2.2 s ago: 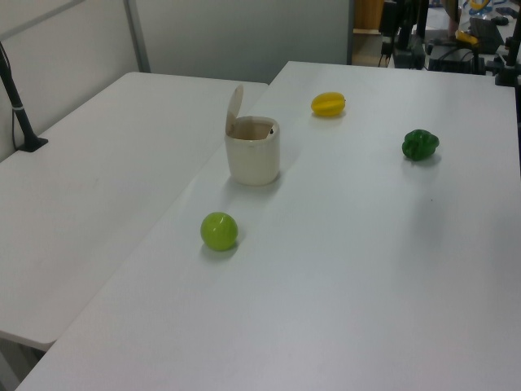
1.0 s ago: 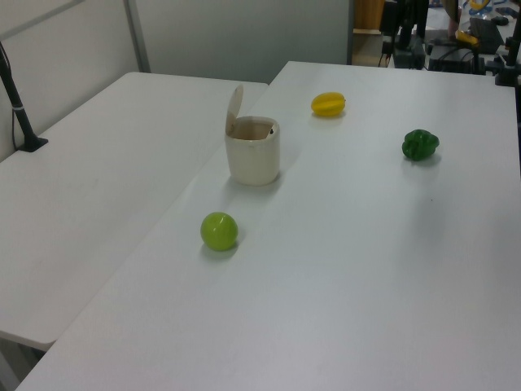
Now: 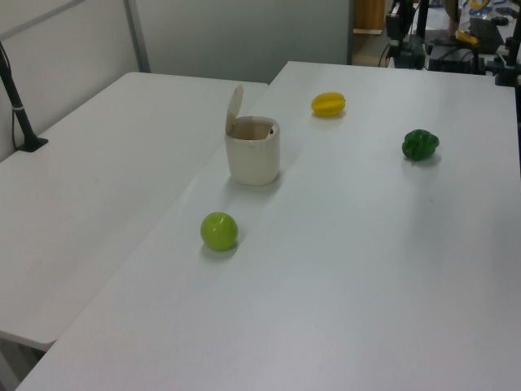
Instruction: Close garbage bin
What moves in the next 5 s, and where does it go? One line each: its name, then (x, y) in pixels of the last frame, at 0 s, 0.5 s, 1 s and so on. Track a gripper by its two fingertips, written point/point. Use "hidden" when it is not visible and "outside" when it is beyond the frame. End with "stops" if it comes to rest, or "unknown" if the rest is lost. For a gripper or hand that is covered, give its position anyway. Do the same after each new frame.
gripper: (394, 57)/(393, 57) (369, 42)/(369, 42) (325, 32)/(325, 32) (291, 32)/(291, 32) (257, 44)/(257, 44) (245, 46)/(245, 46) (236, 58)/(236, 59) (230, 66)/(230, 66) (228, 81)/(228, 81) (236, 101)/(236, 101) (245, 122)/(245, 122)

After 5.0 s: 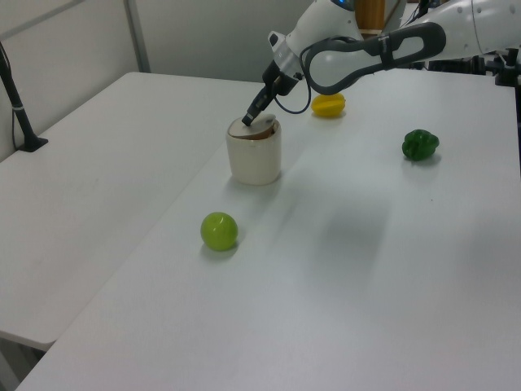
gripper: (246, 123)/(246, 123) (250, 126)/(250, 126) (261, 125)/(261, 125) (270, 119)/(270, 119) (275, 125)/(275, 126) (276, 127)/(276, 127) (276, 127)/(276, 127) (276, 118)/(276, 118) (321, 112)/(320, 112) (368, 76)/(360, 82) (402, 32)/(388, 41)

